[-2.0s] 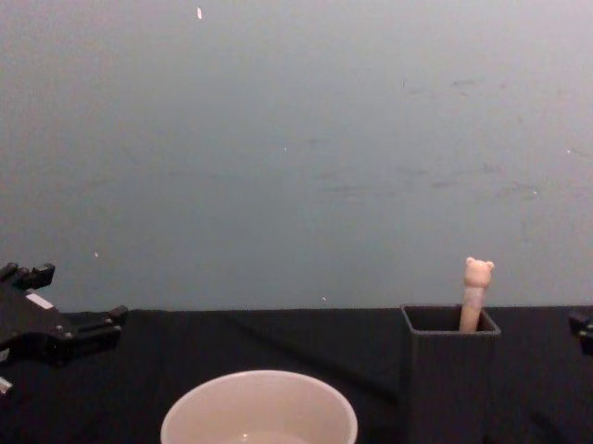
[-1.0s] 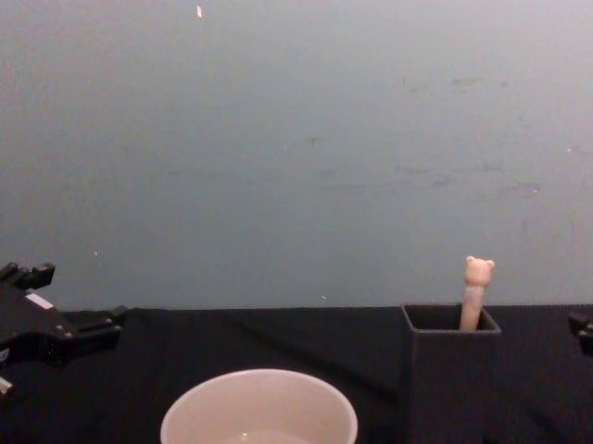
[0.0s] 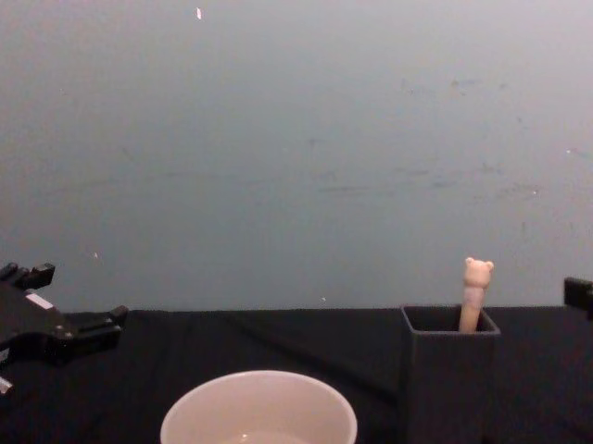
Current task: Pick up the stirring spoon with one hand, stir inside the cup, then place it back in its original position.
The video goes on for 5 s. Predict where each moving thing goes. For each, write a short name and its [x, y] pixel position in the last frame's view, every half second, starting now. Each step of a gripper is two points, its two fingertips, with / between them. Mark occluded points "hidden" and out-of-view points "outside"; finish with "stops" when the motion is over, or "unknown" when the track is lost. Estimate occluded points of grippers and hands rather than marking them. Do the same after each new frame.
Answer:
metal spoon with bear handle: [464, 359] [464, 359] [464, 359] [464, 359] [464, 359] [470, 357] [474, 355] [473, 353] [470, 328] [476, 264] [464, 174]
robot's right gripper: [577, 289]/outside [504, 302]/[560, 280] [461, 299]/[517, 280] [456, 293]/[512, 275] [458, 293]/[511, 276] [469, 288]/[499, 279] [480, 285]/[493, 281] [479, 285]/[492, 281] [477, 260]/[489, 258] [495, 188]/[506, 189] [490, 99]/[502, 103]

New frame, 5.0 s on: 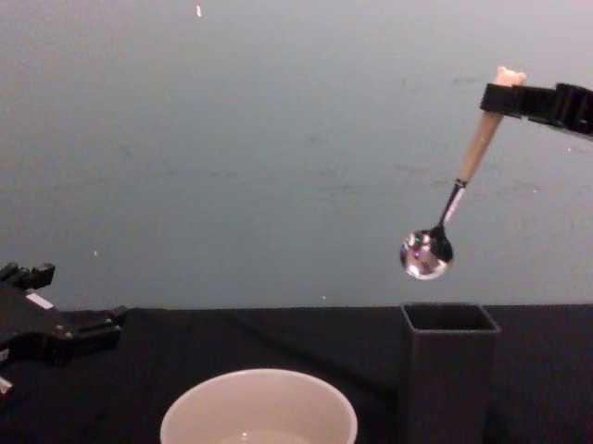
metal spoon with bear handle: [464, 174] [396, 200] [322, 278] [271, 359] [235, 391] [255, 374] [298, 365] [302, 374] [253, 394] [249, 380] [301, 352]
robot's right gripper: [490, 99]/[502, 103] [418, 122]/[430, 125] [338, 190]/[351, 189] [275, 279]/[289, 273] [228, 316]/[245, 307] [240, 297]/[256, 291] [300, 292]/[315, 287] [311, 305]/[325, 298] [249, 320]/[265, 312] [238, 309]/[254, 302] [291, 279]/[306, 274]

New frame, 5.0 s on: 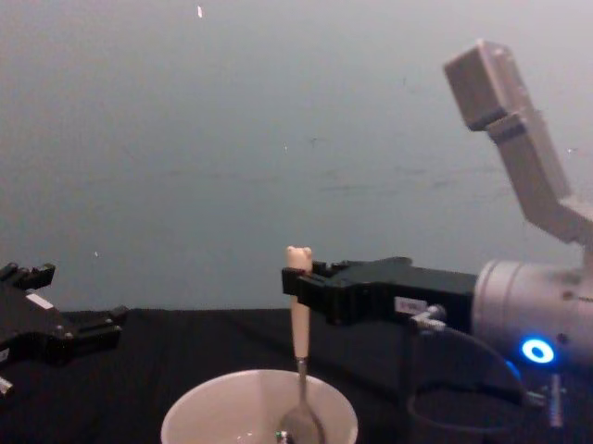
metal spoon with bear handle: [301, 352] [308, 373] [244, 388] [221, 361] [267, 346] [303, 368] [268, 391] [260, 363] [262, 351] [279, 365] [279, 348]
robot's right gripper: [291, 279]/[306, 274] [304, 295]/[318, 288] [241, 308]/[257, 301] [216, 284]/[232, 278] [257, 268]/[273, 263] [303, 293]/[317, 287] [256, 315]/[272, 307] [230, 284]/[246, 279] [270, 270]/[285, 265] [286, 288]/[301, 283] [279, 267]/[295, 263]

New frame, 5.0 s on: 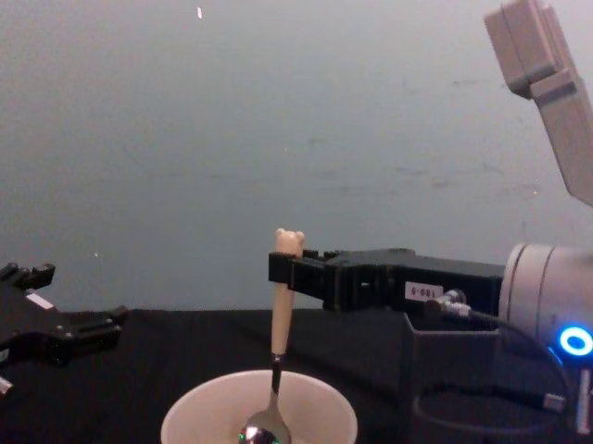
metal spoon with bear handle: [279, 348] [302, 318] [348, 251] [419, 207] [468, 202] [472, 244] [455, 297] [453, 331] [453, 345] [455, 348] [462, 354]
robot's right gripper: [279, 267]/[295, 263] [308, 237]/[323, 236] [364, 169]/[378, 172] [432, 124]/[444, 130] [504, 118]/[515, 123] [490, 169]/[502, 172] [466, 225]/[479, 226] [461, 260]/[473, 260] [461, 276]/[473, 276] [462, 278]/[474, 278] [454, 277]/[477, 276]

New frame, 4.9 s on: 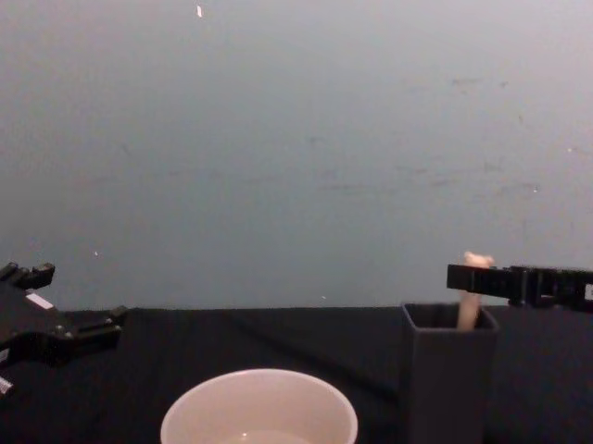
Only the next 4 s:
robot's right gripper: [458, 277]/[475, 277] [443, 277]/[486, 276] [452, 216]/[510, 218] [526, 231]/outside [537, 372]/outside [537, 367]/outside stops

